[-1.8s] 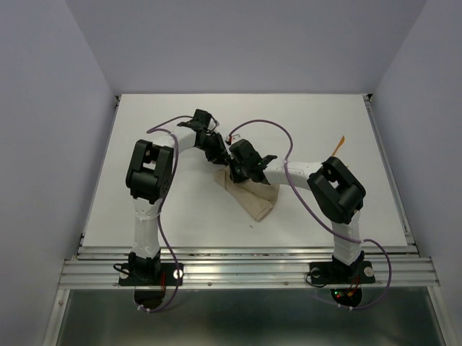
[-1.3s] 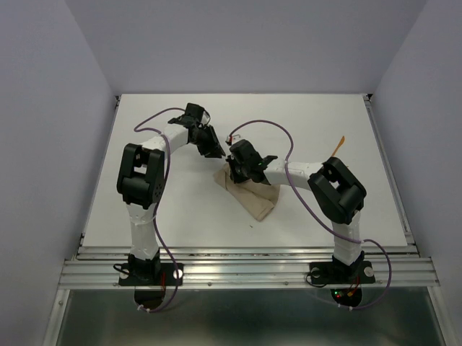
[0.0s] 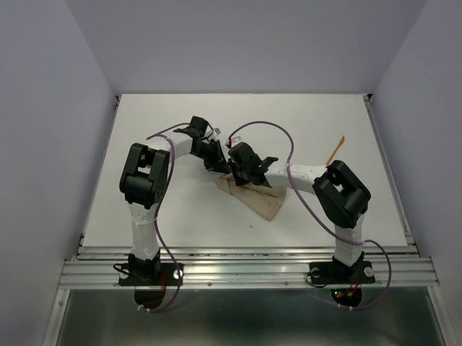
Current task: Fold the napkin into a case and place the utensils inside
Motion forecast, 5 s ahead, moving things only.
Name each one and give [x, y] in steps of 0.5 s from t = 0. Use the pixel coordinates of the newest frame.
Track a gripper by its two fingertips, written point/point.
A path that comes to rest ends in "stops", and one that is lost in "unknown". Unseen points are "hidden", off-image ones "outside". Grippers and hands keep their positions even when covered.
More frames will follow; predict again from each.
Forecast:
beige cloth napkin: [256, 194] [256, 198] [253, 203] [253, 204] [252, 205] [250, 206] [248, 207] [245, 207] [242, 206] stops
robot's left gripper: [232, 173]/[232, 173] [228, 181]/[228, 181] [227, 185]/[227, 185] [225, 185]/[225, 185] [225, 186]/[225, 186] [225, 186]/[225, 186] [225, 186]/[225, 186] [224, 186]/[224, 186] [212, 167]/[212, 167] [199, 185]/[215, 178] [209, 189]/[218, 185]
robot's right gripper: [237, 177]/[238, 177] [236, 184]/[236, 184] [229, 195]/[237, 192] [229, 180]/[240, 177] [240, 187]/[254, 185] [242, 200]/[254, 198] [239, 208]/[251, 205] [236, 219]/[247, 215] [237, 216]/[248, 213] stops

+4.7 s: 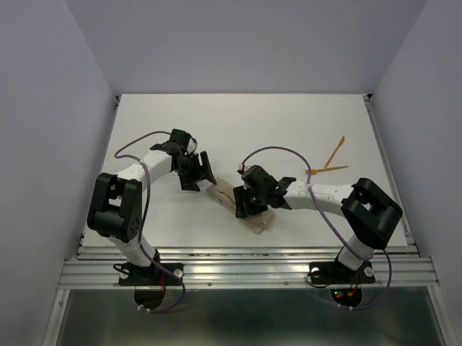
robot's left gripper: [201, 189]/[216, 183] [210, 188]/[217, 186] [214, 190]/[214, 190] [214, 192]/[214, 192] [214, 191]/[214, 191] [215, 190]/[215, 190] [213, 190]/[216, 189] [203, 175]/[203, 175] [209, 184]/[209, 184] [218, 193]/[220, 193] [221, 193]/[225, 193]
robot's right gripper: [237, 215]/[247, 212] [237, 215]/[247, 212] [236, 216]/[247, 213] [226, 202]/[239, 196] [218, 203]/[229, 195] [218, 198]/[222, 195] [220, 195]/[220, 195] [222, 193]/[222, 193] [224, 192]/[224, 192] [227, 191]/[227, 191] [227, 188]/[227, 188]

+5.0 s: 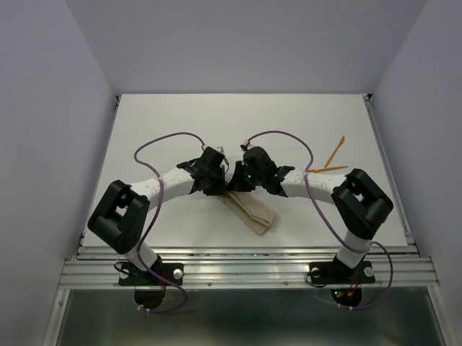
robot's right gripper: [227, 188]/[227, 188] [227, 188]/[227, 188] [230, 192]/[230, 192] [231, 192]/[231, 192] [233, 193]/[233, 193] [232, 190]/[232, 190] [233, 188]/[233, 188] [233, 188]/[233, 188] [234, 189]/[234, 189] [237, 197]/[237, 197] [234, 195]/[234, 195]

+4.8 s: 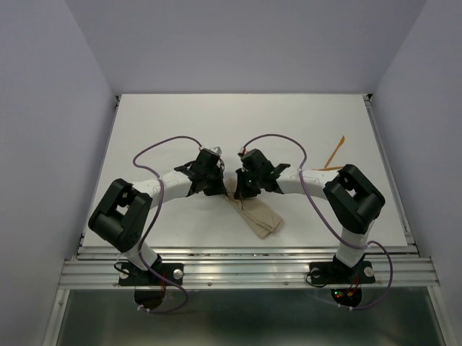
robot's right gripper: [235, 197]/[235, 197] [234, 195]/[235, 194] [231, 193]/[235, 193] [227, 192]/[233, 191] [226, 190]/[231, 189] [228, 189]/[235, 187] [224, 186]/[232, 185] [226, 189]/[228, 188] [227, 190]/[227, 190] [224, 188]/[224, 188] [222, 187]/[225, 188]

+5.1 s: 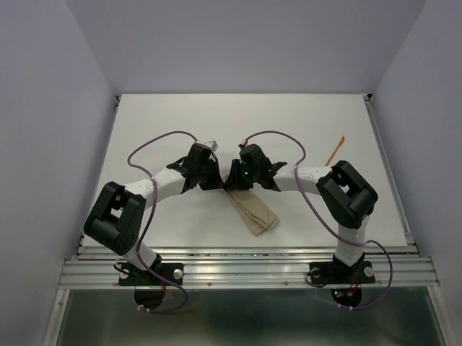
robot's left gripper: [224, 186]/[224, 186] [224, 187]/[224, 187] [224, 186]/[224, 186] [223, 187]/[223, 187] [219, 187]/[222, 186] [215, 176]/[217, 176] [217, 185]/[220, 184] [216, 185]/[216, 185] [217, 186]/[217, 186] [218, 185]/[218, 185] [219, 182]/[219, 182]
robot's right gripper: [223, 187]/[226, 187] [226, 182]/[227, 182] [226, 187]/[226, 187] [219, 190]/[219, 190] [218, 189]/[218, 189] [218, 189]/[218, 189] [218, 189]/[218, 189] [218, 189]/[218, 189] [222, 184]/[222, 184] [217, 179]/[217, 179] [217, 180]/[217, 180]

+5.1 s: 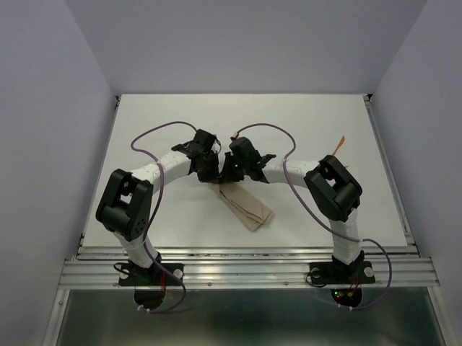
robot's left gripper: [220, 182]/[220, 182] [221, 181]/[221, 181] [221, 184]/[221, 184] [220, 174]/[229, 173] [215, 174]/[222, 173] [217, 205]/[226, 203] [223, 215]/[223, 215] [229, 215]/[229, 215] [230, 219]/[230, 219] [234, 220]/[234, 220] [234, 220]/[234, 220]
robot's right gripper: [218, 179]/[218, 179] [239, 191]/[239, 191] [234, 202]/[234, 202] [239, 190]/[240, 190] [258, 203]/[259, 203] [256, 216]/[256, 216] [239, 210]/[244, 208] [237, 218]/[244, 215] [242, 216]/[242, 216] [239, 213]/[239, 213] [238, 215]/[238, 215]

